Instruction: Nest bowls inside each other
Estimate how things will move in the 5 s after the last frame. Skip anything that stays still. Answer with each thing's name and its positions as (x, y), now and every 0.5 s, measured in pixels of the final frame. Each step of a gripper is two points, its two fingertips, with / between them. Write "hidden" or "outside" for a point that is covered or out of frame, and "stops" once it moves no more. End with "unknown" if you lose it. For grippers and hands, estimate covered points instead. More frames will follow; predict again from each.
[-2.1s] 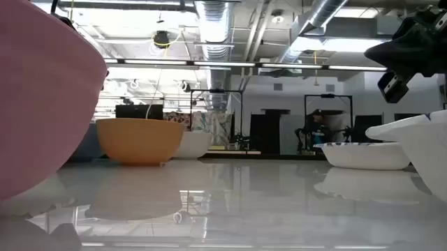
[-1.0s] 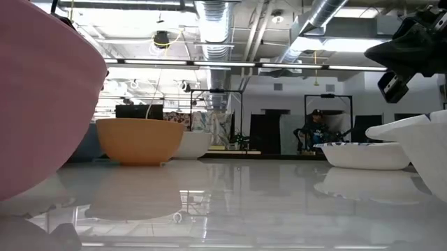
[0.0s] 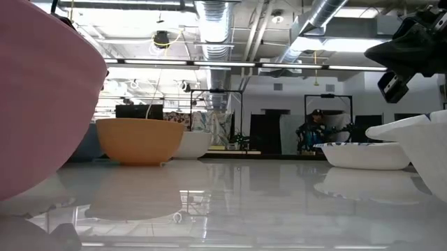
robot's left gripper: (112, 70)/(95, 46) (116, 73)/(105, 48) (122, 75)/(116, 51) (124, 79)/(125, 56) (120, 34)/(113, 5) (95, 17)/outside (46, 61)/(55, 48) (37, 71)/(35, 66) (43, 86)/(32, 85) (20, 95)/outside outside
robot's right gripper: (364, 55)/(362, 58) (364, 55)/(362, 58) (364, 55)/(362, 58) (360, 56)/(359, 59) (352, 50)/(351, 53) (361, 6)/(360, 10) (360, 8)/(359, 11) (360, 9)/(359, 12) (360, 9)/(359, 12) (359, 12)/(358, 15) (358, 17)/(357, 20)

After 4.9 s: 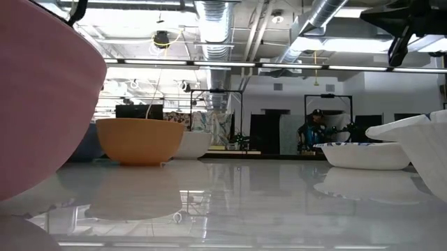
white paper bowl with blue pattern: hidden hidden hidden (37, 141) (51, 122) (64, 96) (98, 52) (161, 37) (185, 37) (198, 37) (221, 46)
orange bowl: (140, 141) (140, 141) (140, 141) (141, 141) (142, 141) (147, 141) (152, 142) stops
robot's left gripper: outside outside outside outside outside (20, 56)/(20, 56) (65, 23)/(65, 23) (136, 27)/(136, 27) (150, 33)/(150, 33) (158, 30)/(158, 30) (175, 42)/(175, 42)
robot's right gripper: (359, 15)/(358, 18) (358, 19)/(357, 22) (358, 19)/(357, 22) (357, 24)/(357, 27) (357, 32)/(356, 35) (357, 40)/(356, 42) (357, 41)/(356, 43) (357, 45)/(356, 48) (350, 38)/(350, 39) (318, 22)/(321, 30) (287, 4)/(294, 28)

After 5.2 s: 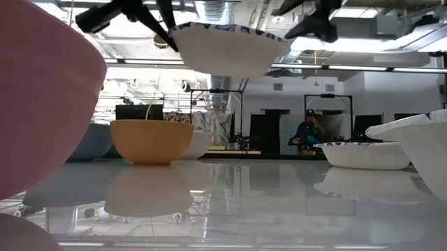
white paper bowl with blue pattern: (230, 49) (247, 44) (253, 42) (256, 46) (257, 51) (258, 54) (264, 53) (303, 37) (371, 13) (404, 13) (414, 41)
robot's left gripper: (186, 47)/(186, 47) (202, 44)/(202, 44) (209, 42)/(209, 42) (210, 45)/(210, 45) (211, 47)/(207, 50) (217, 42)/(203, 53) (208, 13)/(200, 22) outside outside outside outside
robot's right gripper: (276, 16)/(284, 39) (265, 33)/(273, 55) (269, 53)/(278, 70) (274, 64)/(274, 65) (274, 64)/(275, 65) (274, 64)/(275, 65) (281, 71)/(281, 72) (302, 63)/(302, 64) (372, 35)/(372, 36) (396, 37)/(395, 39) (440, 57)/(439, 59)

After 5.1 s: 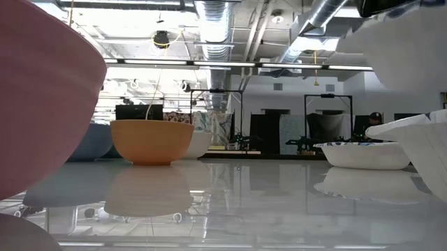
white paper bowl with blue pattern: (416, 46) (425, 72) (435, 98) (438, 114) (438, 123) (437, 132) (437, 136) stops
robot's left gripper: outside outside outside outside outside outside outside outside (165, 5)/outside stops
robot's right gripper: (446, 61)/(444, 63) outside outside outside outside outside (355, 47)/(361, 69) (373, 96)/(392, 99) (371, 119)/(389, 115) (360, 107)/(375, 107) (382, 133)/(401, 134)

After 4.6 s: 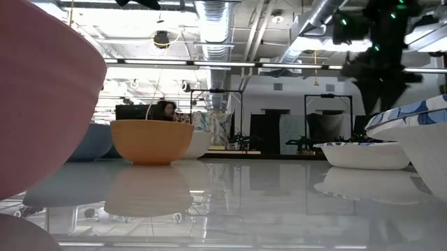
white paper bowl with blue pattern: (366, 155) (366, 155) (366, 155) (367, 154) (363, 149) (339, 125) (316, 101) (322, 72) (340, 34) (372, 6) (399, 26)
robot's left gripper: (164, 6)/outside (164, 5)/outside (164, 6)/outside (164, 6)/outside (164, 5)/outside (164, 4)/outside (170, 7)/outside (200, 20)/(201, 7) (202, 18)/(201, 5) (191, 0)/outside outside
robot's right gripper: (369, 117)/(384, 118) (386, 138)/(405, 138) (392, 155)/(411, 153) (401, 162)/(406, 161) (397, 154)/(397, 154) (362, 126)/(362, 126) (339, 101)/(339, 101) (330, 87)/(331, 87) (364, 66)/(364, 67) (395, 36)/(395, 37) outside

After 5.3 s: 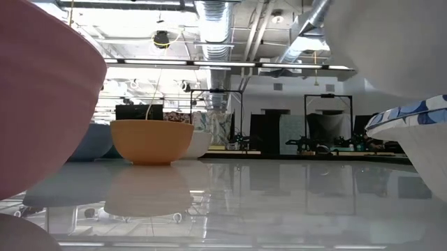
white paper bowl with blue pattern: (416, 38) (432, 76) (439, 95) (440, 93) (440, 82) (438, 76) (442, 119) (443, 116) (441, 120) stops
white paper bowl: (437, 152) (437, 152) (437, 152) (437, 152) (437, 152) (437, 151) (441, 147) (442, 144) (441, 148) stops
robot's right gripper: outside outside outside outside outside outside outside outside outside (394, 35)/(386, 57) outside

